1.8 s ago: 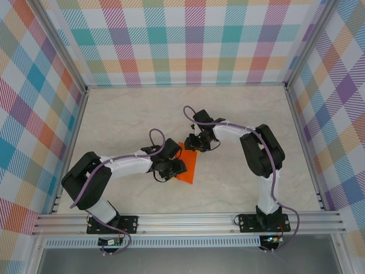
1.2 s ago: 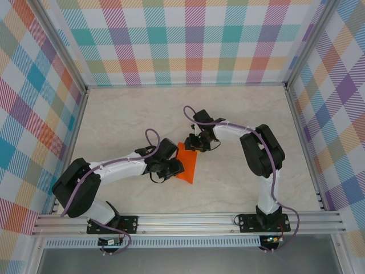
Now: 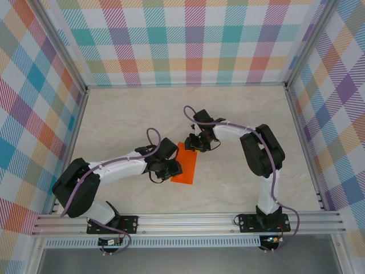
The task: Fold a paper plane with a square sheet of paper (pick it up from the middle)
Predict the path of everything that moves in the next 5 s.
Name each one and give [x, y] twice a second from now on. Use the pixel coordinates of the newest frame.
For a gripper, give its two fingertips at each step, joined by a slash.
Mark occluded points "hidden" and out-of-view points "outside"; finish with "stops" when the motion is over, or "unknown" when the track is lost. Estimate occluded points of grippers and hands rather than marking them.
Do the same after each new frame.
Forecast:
robot's left gripper: [174, 175]/[180, 173] [178, 169]/[187, 166] [180, 165]/[188, 162] [178, 174]/[184, 172] [178, 173]/[183, 171] [178, 174]/[182, 172] [180, 169]/[186, 166] [182, 168]/[190, 165] [182, 167]/[187, 166] stops
robot's right gripper: [187, 150]/[193, 151] [187, 150]/[193, 151] [187, 150]/[193, 151] [187, 150]/[193, 151] [187, 151]/[193, 152] [188, 162]/[189, 163] [189, 165]/[190, 165] [190, 161]/[193, 162] [189, 163]/[194, 165] [187, 167]/[190, 168] [189, 165]/[189, 165]

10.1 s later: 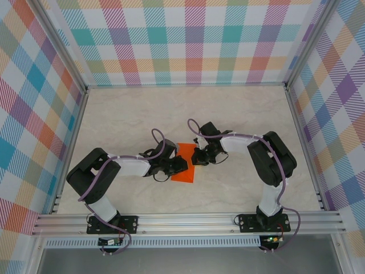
robot's left gripper: [186, 169]/[187, 168] [185, 170]/[186, 169] [185, 170]/[186, 169] [184, 169]/[186, 168] [183, 165]/[184, 165] [180, 164]/[182, 164] [171, 158]/[173, 157] [182, 163]/[182, 162] stops
robot's right gripper: [193, 164]/[194, 164] [194, 160]/[196, 160] [191, 165]/[191, 165] [192, 166]/[192, 166] [192, 166]/[192, 166] [192, 167]/[192, 167] [191, 166]/[191, 166] [191, 166]/[191, 166] [189, 164]/[190, 164] [186, 172]/[186, 172] [187, 177]/[187, 177]

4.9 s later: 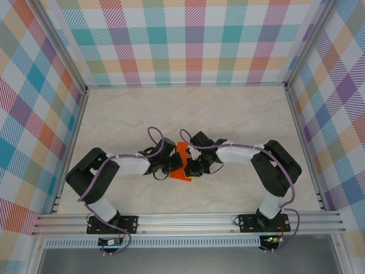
robot's right gripper: [186, 177]/[186, 177] [189, 178]/[189, 178] [189, 178]/[189, 178] [185, 179]/[185, 179] [188, 178]/[188, 178] [188, 178]/[189, 178] [195, 185]/[195, 185] [187, 175]/[187, 175] [189, 177]/[189, 177] stops

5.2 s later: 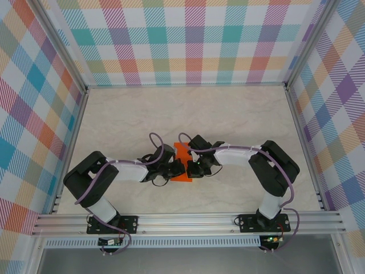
robot's left gripper: [185, 171]/[185, 171] [182, 169]/[182, 169] [171, 159]/[171, 159] [179, 157]/[179, 157] [177, 164]/[177, 164] [177, 164]/[177, 164] [177, 164]/[177, 164] [177, 164]/[178, 164] [173, 159]/[179, 157] [172, 162]/[177, 160] [172, 165]/[178, 162]
robot's right gripper: [190, 177]/[190, 177] [191, 178]/[191, 178] [191, 177]/[191, 177] [191, 178]/[191, 178] [187, 173]/[187, 173] [184, 172]/[184, 172] [189, 178]/[189, 178] [198, 177]/[200, 177] [188, 161]/[194, 161] [188, 163]/[192, 163] [191, 162]/[191, 162]

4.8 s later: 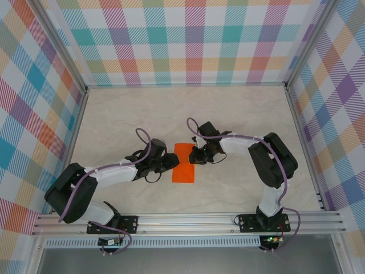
orange paper sheet: [184, 163] [184, 162] [184, 162] [184, 162] [166, 156] [152, 152] [156, 153] [162, 157] [167, 158] stops
robot's left gripper: [172, 164]/[178, 161] [176, 166]/[181, 163] [181, 165]/[187, 162] [185, 164]/[187, 163] [181, 156]/[181, 156] [151, 142]/[151, 142] [160, 153]/[161, 153] [171, 160]/[178, 162] [179, 162]/[190, 163] [181, 162]/[190, 161] [176, 160]/[184, 159]
robot's right gripper: [190, 163]/[191, 163] [192, 162]/[192, 162] [193, 161]/[194, 161] [194, 155]/[202, 157] [200, 147]/[216, 149] [209, 143]/[229, 146] [213, 144]/[233, 148] [215, 144]/[234, 149] [211, 146]/[230, 152] [201, 153]/[210, 157] [189, 151]/[195, 154]

